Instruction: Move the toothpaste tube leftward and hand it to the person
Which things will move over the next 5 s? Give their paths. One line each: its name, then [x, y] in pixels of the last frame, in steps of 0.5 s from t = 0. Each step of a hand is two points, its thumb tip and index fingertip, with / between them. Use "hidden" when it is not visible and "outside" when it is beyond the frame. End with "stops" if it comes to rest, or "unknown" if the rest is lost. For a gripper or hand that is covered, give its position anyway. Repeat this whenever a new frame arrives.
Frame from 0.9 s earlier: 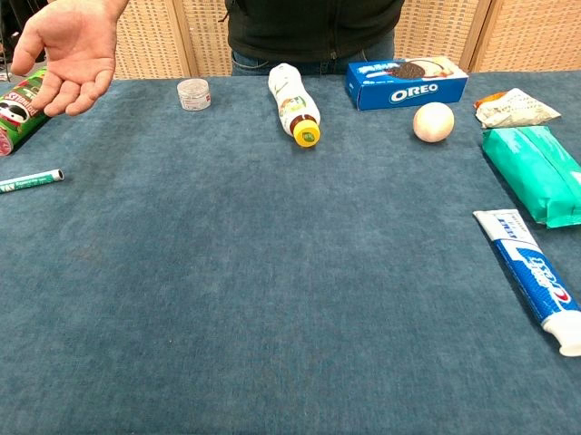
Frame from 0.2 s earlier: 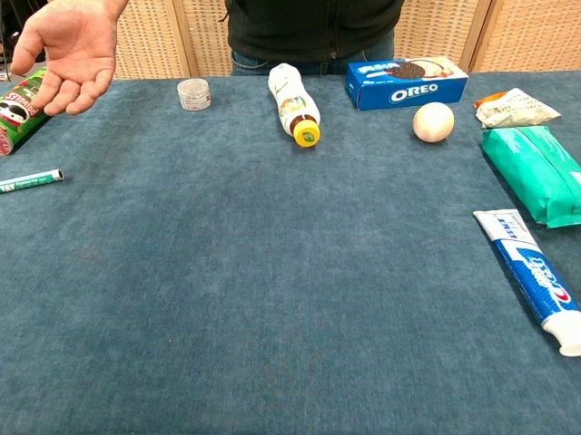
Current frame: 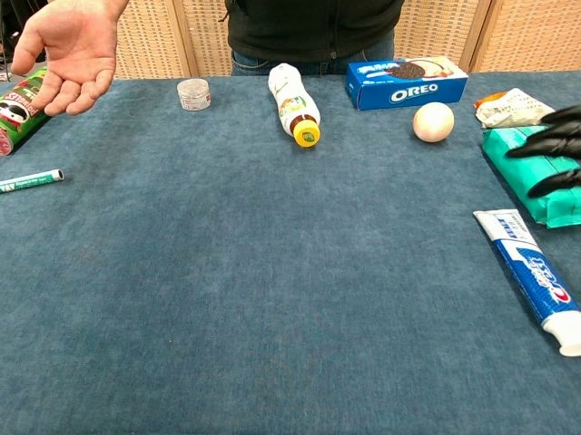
blue and white toothpaste tube: [535, 277] [535, 277] [539, 278] [542, 277] [448, 255] [314, 233] [225, 221] [197, 261] stops
right robot hand: [579, 237]/[529, 194] [579, 285]/[504, 257] [579, 294]/[515, 284] [575, 299]/[519, 290] [476, 278]/[423, 271] [334, 254]/[284, 247] [241, 241]/[180, 225] [259, 236]/[121, 169] [579, 150]/[536, 100] outside outside
left robot hand: outside outside outside outside outside outside outside outside outside [38, 226]/[147, 138] [125, 259]/[235, 225]

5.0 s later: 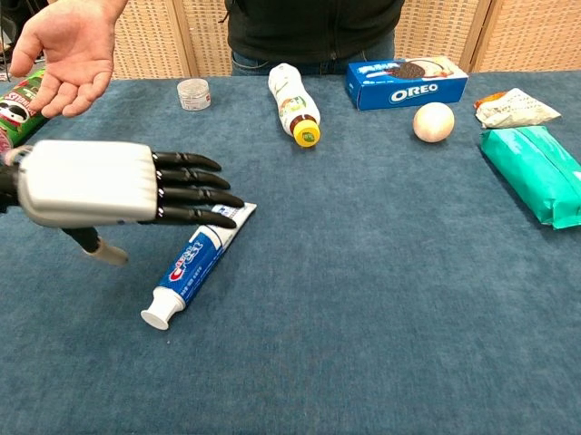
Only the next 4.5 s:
blue and white toothpaste tube: [197, 261] [197, 261] [178, 265] [171, 214] [126, 91] hidden hidden [30, 29] [50, 54] [63, 67]
left robot hand: [125, 259]/[235, 225] [160, 284]/[260, 276] [151, 283]/[222, 283] [140, 228]/[197, 224] [118, 115]/[146, 94] outside outside [44, 47]/[12, 27] [36, 47]/[10, 21] outside
person's hand: [16, 74]/[33, 108] [18, 76]/[35, 110] [19, 76]/[36, 110] [21, 75]/[38, 110] [22, 76]/[39, 110] [20, 75]/[36, 108] [19, 74]/[32, 106] [16, 73]/[20, 95] [22, 66]/[16, 84] [27, 65]/[21, 84]

